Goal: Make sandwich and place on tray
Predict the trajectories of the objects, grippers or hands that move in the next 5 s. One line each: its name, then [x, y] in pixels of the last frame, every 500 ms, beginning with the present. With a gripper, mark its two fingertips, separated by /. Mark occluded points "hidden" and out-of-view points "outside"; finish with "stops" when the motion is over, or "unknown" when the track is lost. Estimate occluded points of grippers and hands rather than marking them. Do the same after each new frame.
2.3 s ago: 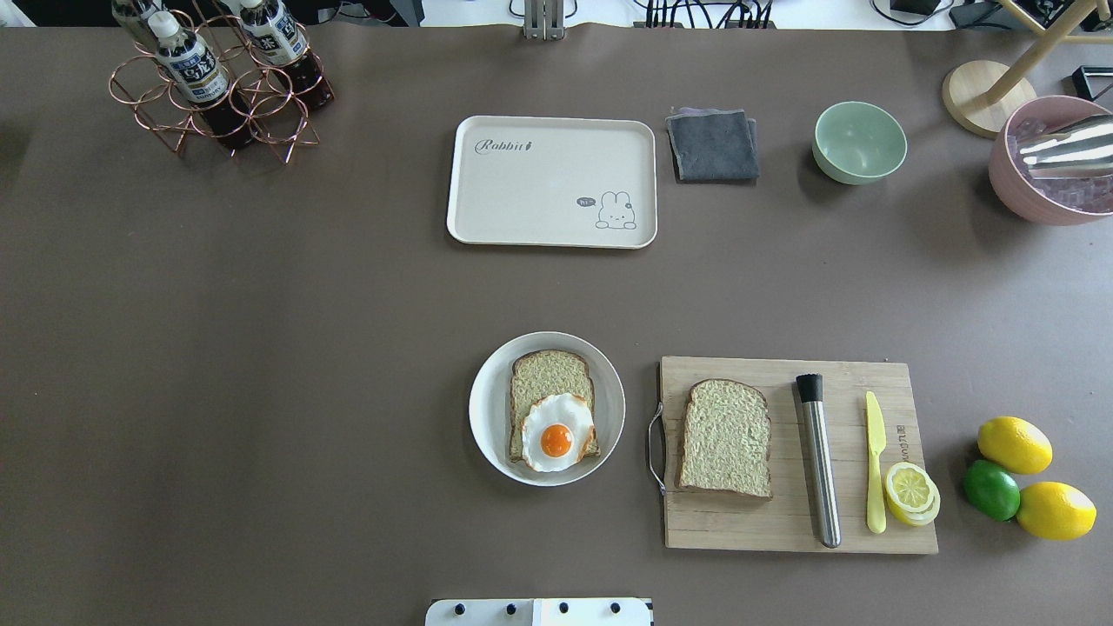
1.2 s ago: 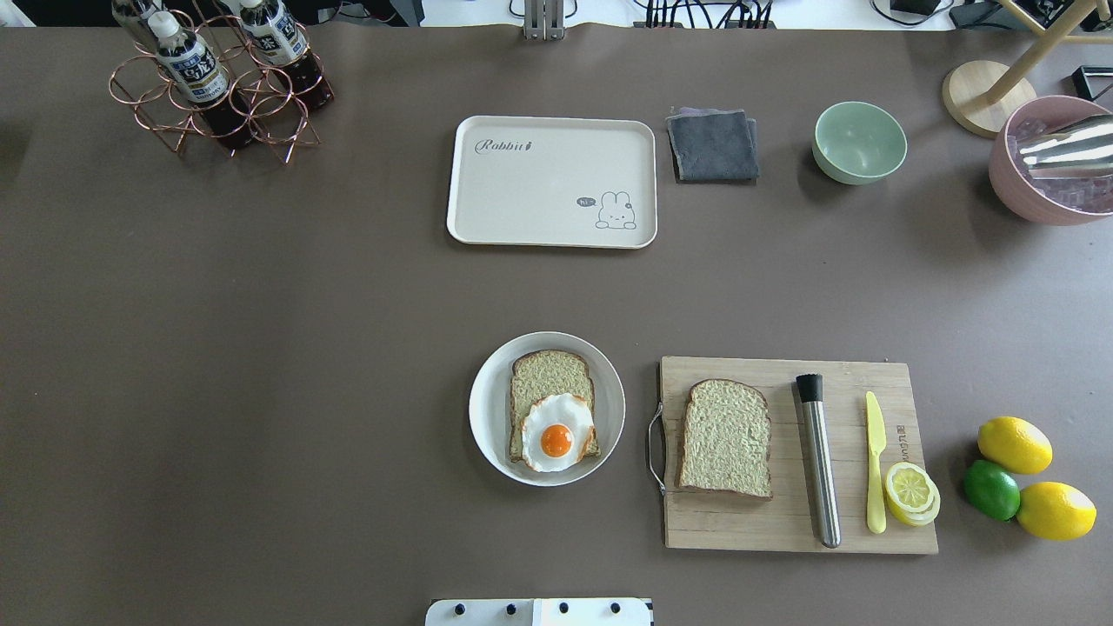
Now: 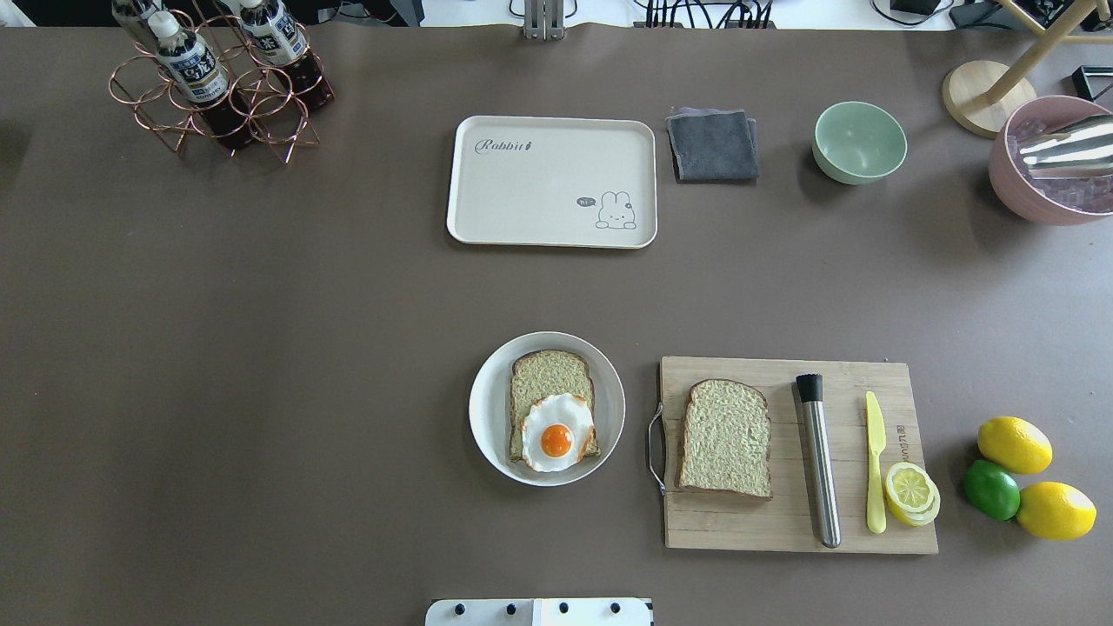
robot's left gripper: outside outside outside [44, 203]/[95, 212] [103, 201]/[154, 208] [111, 195]/[162, 203] [113, 195]/[166, 204] [114, 195]/[166, 204] [116, 196]/[168, 205] stops
robot's right gripper: outside outside outside [1109, 263]/outside [923, 301]/[989, 310] [808, 366]/[874, 377] [760, 406]/[820, 416] [746, 412]/[793, 418] [740, 411]/[780, 417] [743, 409]/[775, 413] [756, 402]/[764, 403]

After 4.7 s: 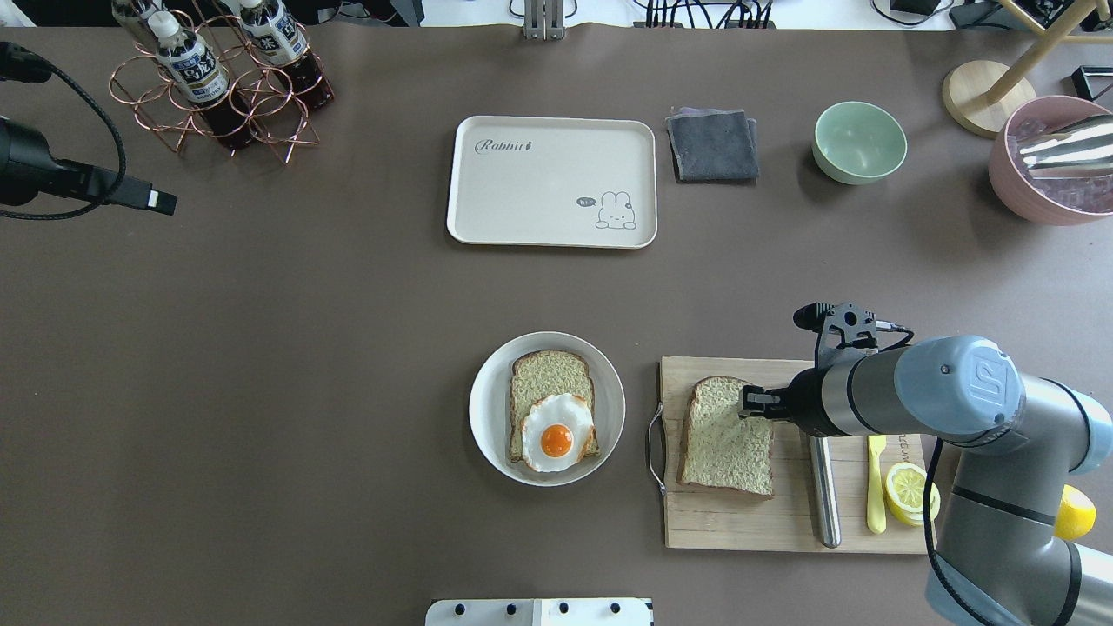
plain bread slice: [729, 436] [730, 432] [732, 427] [658, 416] [573, 405] [550, 402] stops
robot's left gripper: [121, 197]/[173, 206] [124, 195]/[176, 205] [124, 195]/[175, 205] [126, 195]/[178, 204] [130, 194]/[182, 203] [140, 197]/[192, 205] [173, 204]/[224, 211] [183, 203]/[233, 210] stops
robot's right gripper: [745, 407]/[774, 411] [758, 399]/[763, 400] [765, 375]/[769, 376] [727, 352]/[731, 353] [621, 355]/[625, 355] [567, 373]/[571, 373] [578, 371]/[582, 371] [587, 374]/[591, 374] [582, 376]/[586, 377] [581, 376]/[585, 376] [564, 377]/[601, 378]

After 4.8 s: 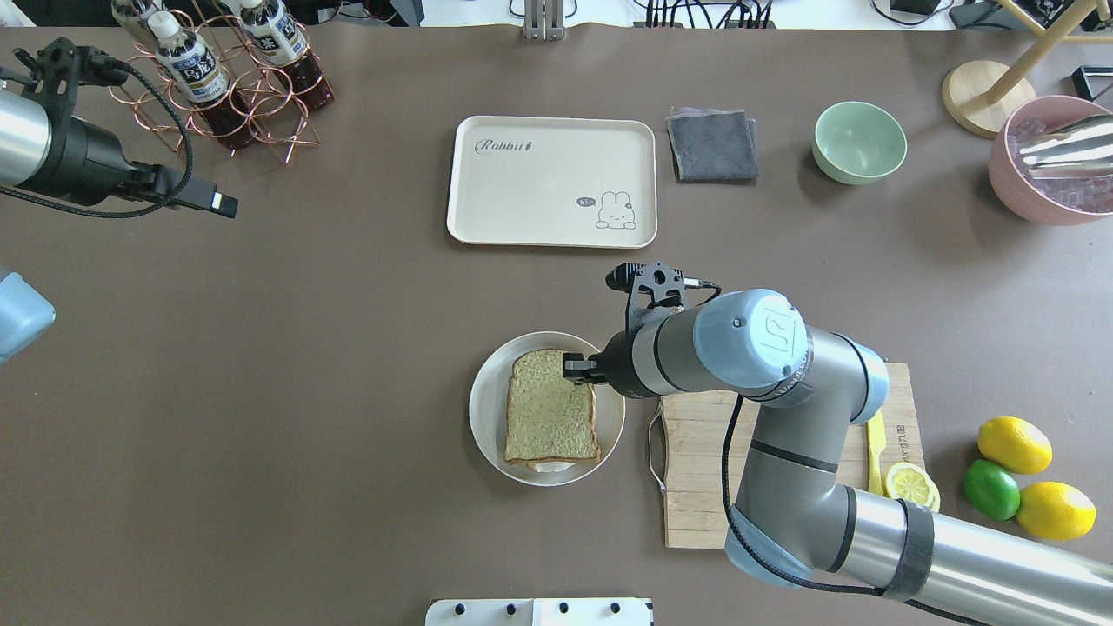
robot's left gripper: [183, 203]/[234, 210] [188, 202]/[239, 208] [257, 214]/[310, 216] [359, 244]/[420, 248] [421, 281]/[485, 289] [429, 338]/[492, 349] [432, 373]/[484, 382] [449, 384]/[496, 384] [456, 385]/[498, 385] [466, 387]/[494, 387] [467, 389]/[494, 389]
robot's right gripper: [573, 377]/[592, 377] [560, 360]/[620, 363] [649, 280]/[712, 289] [831, 226]/[899, 225] [1094, 221]/outside outside outside stops

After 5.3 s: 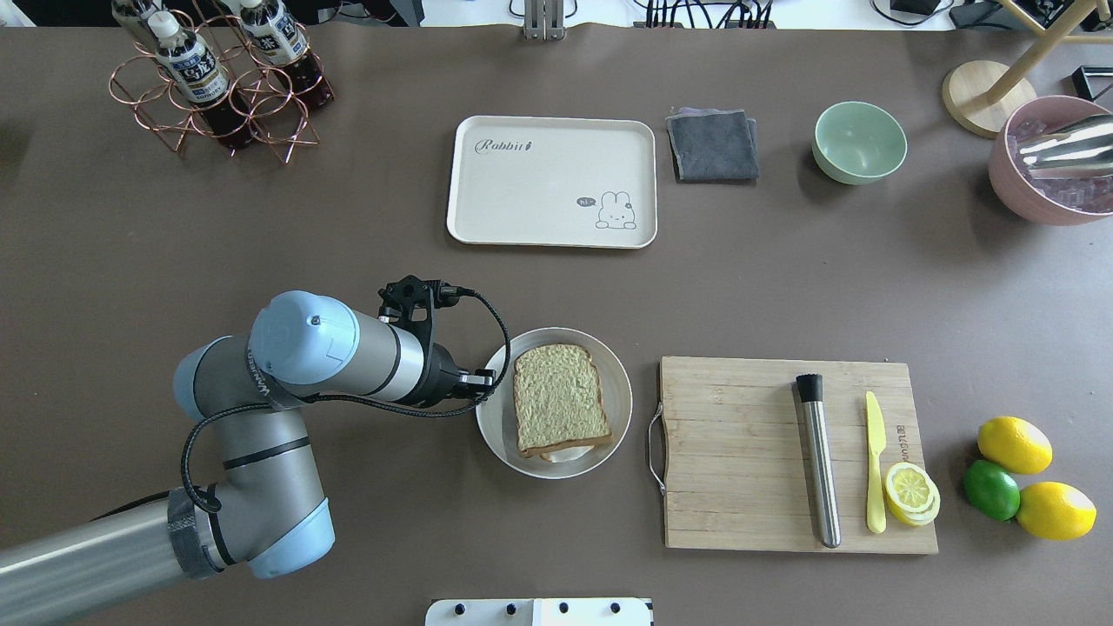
plain bread slice: [560, 398] [566, 396] [566, 377] [563, 255] [572, 187] [574, 155] [562, 156] stops
round white plate: [555, 402] [555, 405] [556, 386] [554, 264] [564, 197] [566, 163] [554, 164] stops
bread slice with egg topping: [562, 400] [566, 400] [566, 381] [563, 260] [572, 194] [574, 162] [562, 163] stops
fried egg: [569, 423] [573, 422] [574, 403] [573, 280] [584, 213] [585, 179] stops
robot's left gripper: [479, 391]/[488, 391] [485, 390]/[487, 391] [482, 352]/[484, 352] [477, 263]/[479, 262] [492, 195]/[494, 194] [497, 163]/[498, 163] [487, 163]/[489, 163] [488, 164]/[494, 163] [394, 173]/[446, 166] [212, 191]/[265, 187] outside/[11, 196]

